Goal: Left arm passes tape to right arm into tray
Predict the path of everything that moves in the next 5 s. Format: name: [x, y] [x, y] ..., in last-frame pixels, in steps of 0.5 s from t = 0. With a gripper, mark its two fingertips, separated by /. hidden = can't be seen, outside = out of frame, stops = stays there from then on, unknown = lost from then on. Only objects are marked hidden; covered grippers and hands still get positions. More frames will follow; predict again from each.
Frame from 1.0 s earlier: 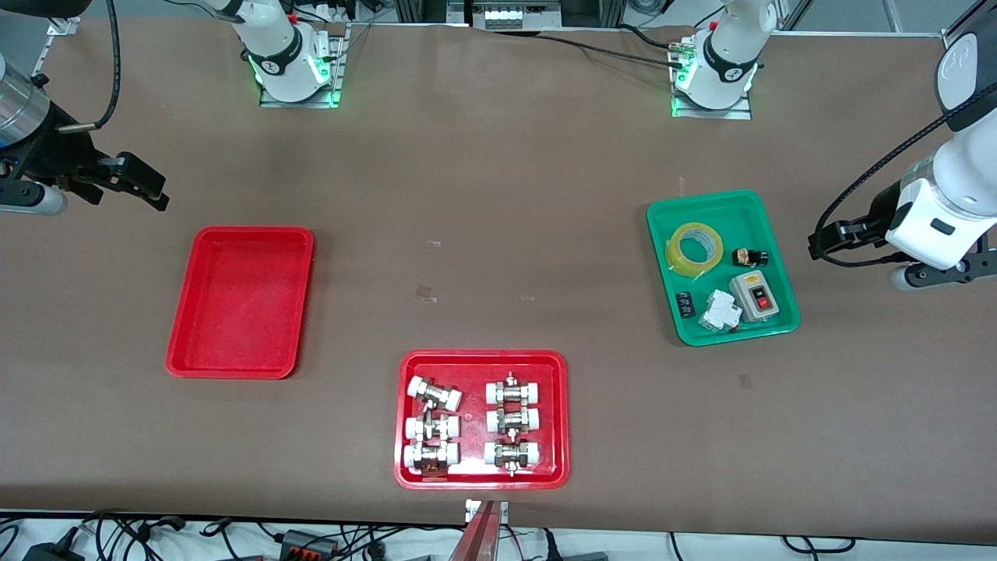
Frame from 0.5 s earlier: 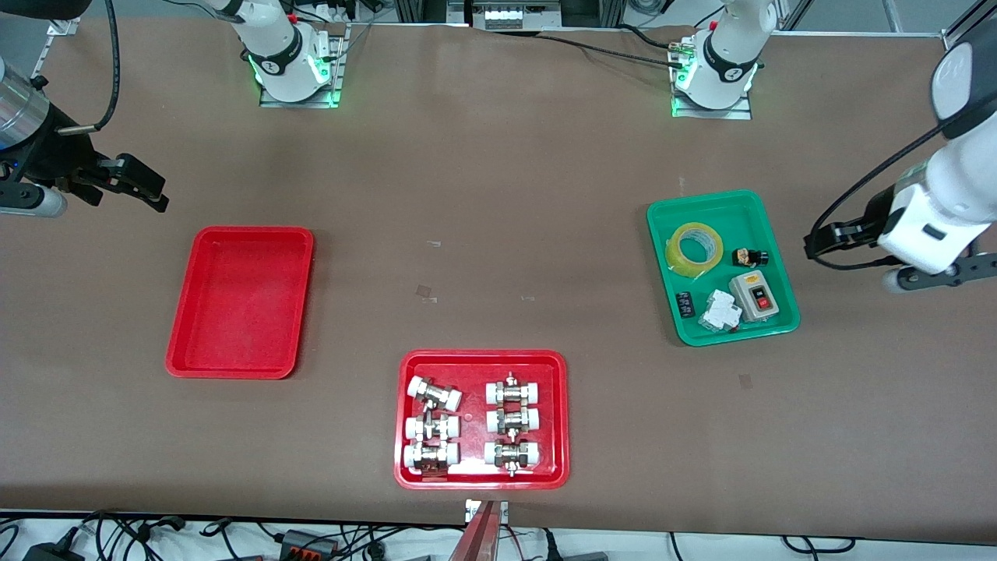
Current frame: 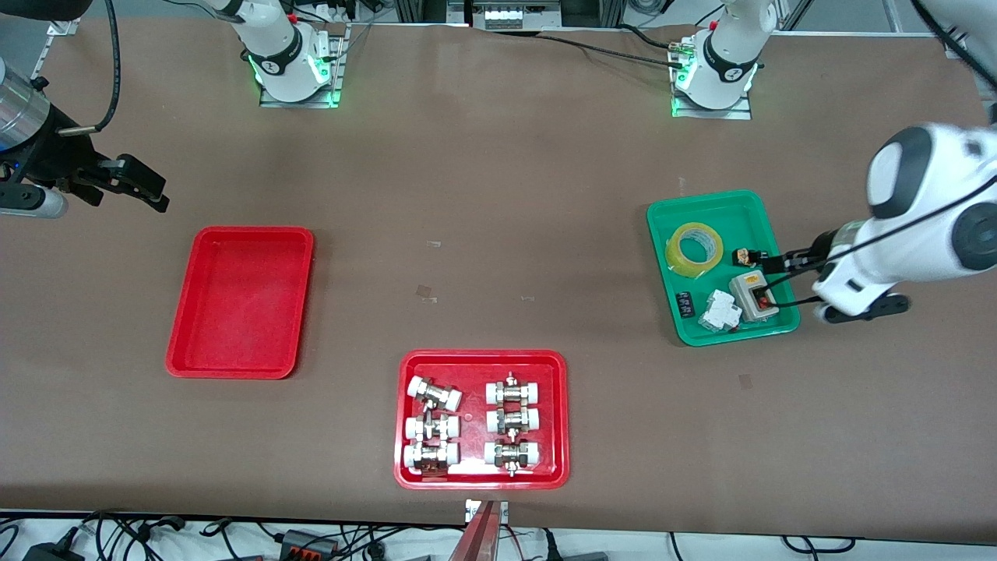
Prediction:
yellow tape roll: [695, 248] [695, 248] [695, 248] [694, 248] [699, 249] [721, 248] [721, 253] [625, 281] [524, 299] [477, 310] [468, 306]
robot's left gripper: [765, 265]/[814, 257] [713, 260]/[754, 255] [698, 252]/[737, 247] [699, 251]/[727, 247] [708, 250]/[717, 249] [725, 248]/[734, 246] [756, 243]/[768, 243] [647, 277]/[657, 275] [536, 291]/[544, 286] [492, 294]/[498, 286] [478, 286]/[484, 278]
robot's right gripper: [102, 201]/[162, 207] [105, 199]/[166, 205] [106, 198]/[166, 204] [106, 198]/[166, 204] [106, 198]/[166, 204] [106, 198]/[166, 204] [106, 198]/[166, 204] [111, 202]/[170, 209] [119, 200]/[177, 207] [173, 190]/[224, 191] [289, 235]/[324, 226]

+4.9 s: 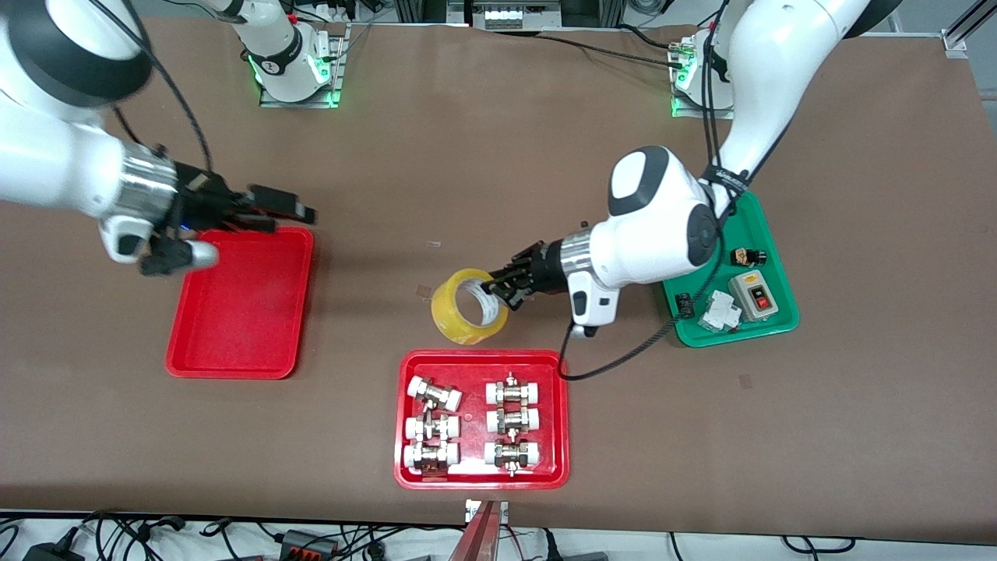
yellow tape roll: [469, 305] [456, 307] [449, 310] [449, 314] [447, 317] [386, 320] [310, 301] [259, 282] [254, 285] [238, 295] [238, 302]
robot's left gripper: [482, 288]/[488, 280] [459, 286]/[464, 278] [460, 291]/[465, 282] [461, 296]/[466, 287] [460, 311]/[474, 285] [596, 369]/[606, 321] [729, 319]/[770, 295] [814, 270]/[876, 269] [743, 256]/[803, 256] [686, 246]/[744, 242] [713, 250]/[776, 251]
robot's right gripper: [275, 228]/[312, 218] [370, 289]/[405, 281] [403, 308]/[438, 302] [417, 311]/[438, 306] [417, 312]/[438, 307] [363, 321]/[381, 320] [264, 297]/[276, 293] [233, 284]/[241, 276] [231, 288]/[242, 277] [202, 310]/[227, 286] [161, 315]/[198, 288]

